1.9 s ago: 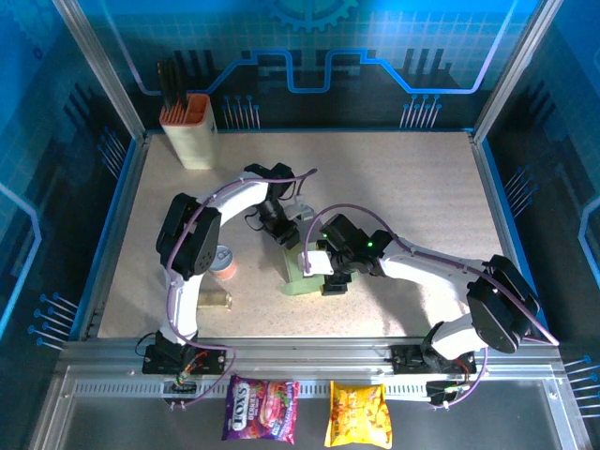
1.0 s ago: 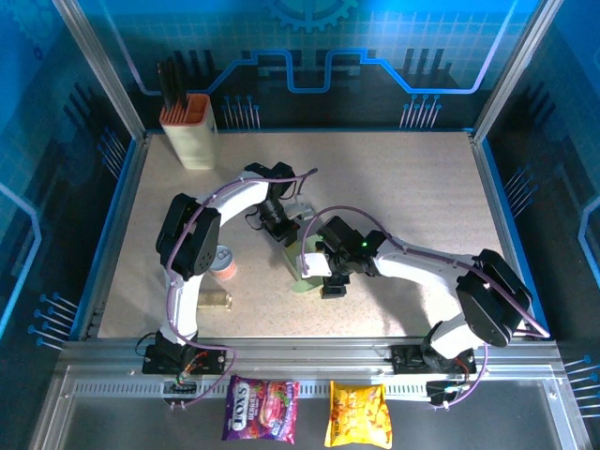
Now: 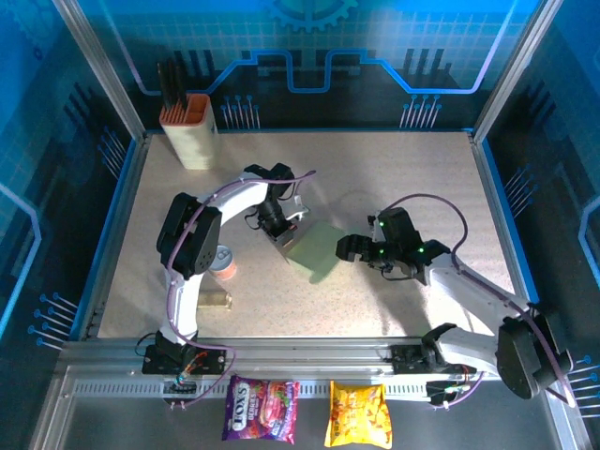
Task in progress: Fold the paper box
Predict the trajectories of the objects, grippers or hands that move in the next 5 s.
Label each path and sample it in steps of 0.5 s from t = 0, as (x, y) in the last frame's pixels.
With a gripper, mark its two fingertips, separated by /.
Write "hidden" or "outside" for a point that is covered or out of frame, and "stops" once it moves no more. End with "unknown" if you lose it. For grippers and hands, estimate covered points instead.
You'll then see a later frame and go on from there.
light green paper box: (317, 251) (322, 255) (323, 255) (323, 255) (323, 255) (322, 255) (320, 253) (318, 251) (318, 250) (326, 250) (333, 249)
robot's left gripper: (285, 244)/(286, 244) (284, 241)/(288, 244) (296, 236)/(306, 237) (301, 241)/(306, 241) (301, 242)/(304, 242) (300, 242)/(303, 242) (299, 241)/(302, 241) (297, 241)/(300, 241) (290, 234)/(300, 235) (309, 239)/(319, 260) (328, 252)/(337, 280)
robot's right gripper: (339, 250)/(363, 257) (333, 246)/(354, 258) (349, 243)/(370, 255) (352, 245)/(373, 257) (349, 248)/(369, 259) (334, 248)/(352, 260) (325, 246)/(340, 258) (322, 242)/(332, 252) (324, 243)/(333, 251) (336, 233)/(345, 243) (346, 237)/(354, 248)

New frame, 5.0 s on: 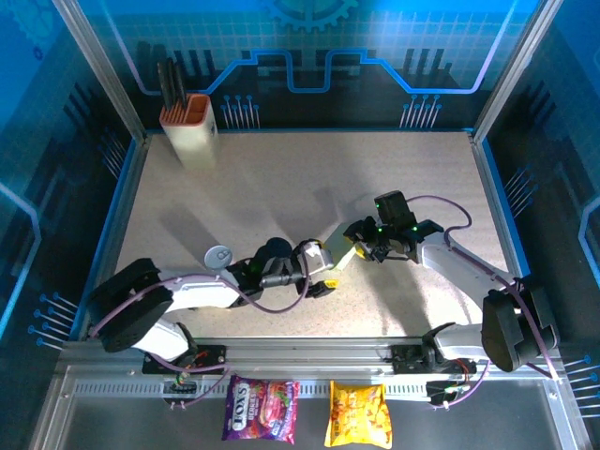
light green paper box: (333, 249) (337, 251) (341, 252) (342, 245) (338, 242) (337, 243) (335, 244) (322, 251) (310, 257) (304, 259) (302, 260)
robot's left gripper: (328, 252)/(337, 280) (331, 249)/(340, 268) (332, 251)/(339, 264) (325, 252)/(333, 265) (316, 250)/(329, 268) (311, 238)/(329, 261) (301, 231)/(320, 254) (298, 220)/(316, 243) (291, 221)/(305, 245) (295, 228)/(302, 258) (303, 238)/(306, 265)
robot's right gripper: (346, 237)/(354, 248) (349, 237)/(357, 247) (351, 230)/(363, 245) (368, 218)/(386, 232) (370, 217)/(389, 226) (360, 220)/(375, 225) (353, 217)/(361, 219) (347, 232)/(353, 234) (325, 254)/(332, 255) (348, 237)/(357, 239) (348, 237)/(361, 239)

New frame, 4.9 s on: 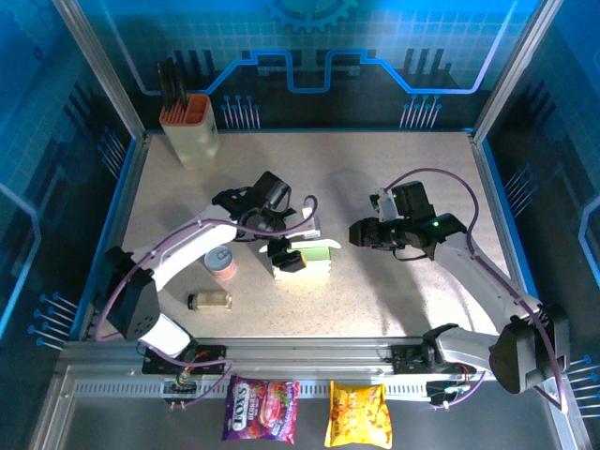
robot's left gripper: (302, 235)/(305, 264) (302, 248)/(303, 270) (301, 252)/(301, 267) (301, 254)/(301, 266) (301, 254)/(302, 266) (301, 253)/(302, 266) (301, 253)/(302, 266) (301, 253)/(302, 266) (301, 251)/(302, 265) (299, 243)/(303, 260) (302, 250)/(306, 264)
robot's right gripper: (349, 236)/(362, 238) (332, 250)/(346, 251) (328, 256)/(340, 257) (328, 256)/(339, 256) (334, 245)/(347, 240) (329, 248)/(336, 245) (328, 251)/(334, 249) (329, 246)/(336, 244) (332, 244)/(333, 244) stops

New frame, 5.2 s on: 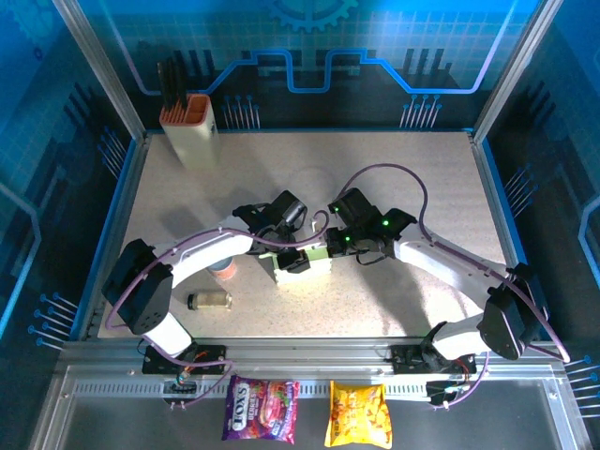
light green paper box: (302, 263) (302, 263) (303, 261) (304, 259) (303, 258) (303, 259) (303, 260) (303, 259) (302, 255) stops
robot's left gripper: (303, 252)/(307, 265) (303, 251)/(307, 265) (295, 239)/(306, 257) (273, 240)/(294, 248) (261, 251)/(284, 257) (269, 256)/(283, 259) (274, 257)/(279, 258) (276, 256)/(283, 256) stops

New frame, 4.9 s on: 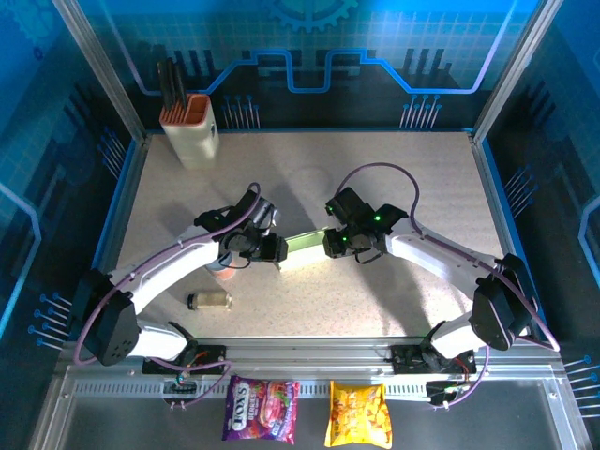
robot's left gripper: (271, 254)/(283, 254) (271, 252)/(283, 253) (271, 251)/(283, 252) (271, 249)/(283, 250) (263, 247)/(282, 247) (269, 246)/(286, 245) (269, 244)/(287, 243) (279, 245)/(289, 244) (277, 253)/(285, 252) (272, 248)/(285, 248) (281, 230)/(298, 244)
robot's right gripper: (330, 248)/(337, 246) (326, 238)/(338, 235) (328, 230)/(333, 229) (330, 230)/(330, 230) (333, 230)/(334, 229) stops

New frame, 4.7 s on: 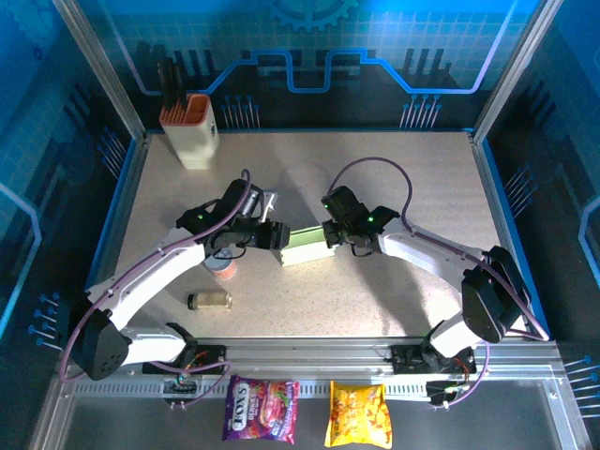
robot's left gripper: (270, 234)/(286, 237) (286, 233)/(300, 251) (289, 234)/(296, 247) (291, 235)/(296, 245) (292, 234)/(297, 245) (292, 233)/(298, 245) (292, 223)/(302, 238) (285, 239)/(288, 242) stops
robot's right gripper: (335, 229)/(335, 229) (335, 230)/(335, 229) (335, 230)/(335, 230) (335, 233)/(340, 231) (329, 214)/(335, 213) (330, 228)/(331, 227) (330, 231)/(331, 231) (330, 231)/(331, 230) (332, 224)/(333, 224) (337, 229)/(338, 229) (337, 228)/(338, 228)

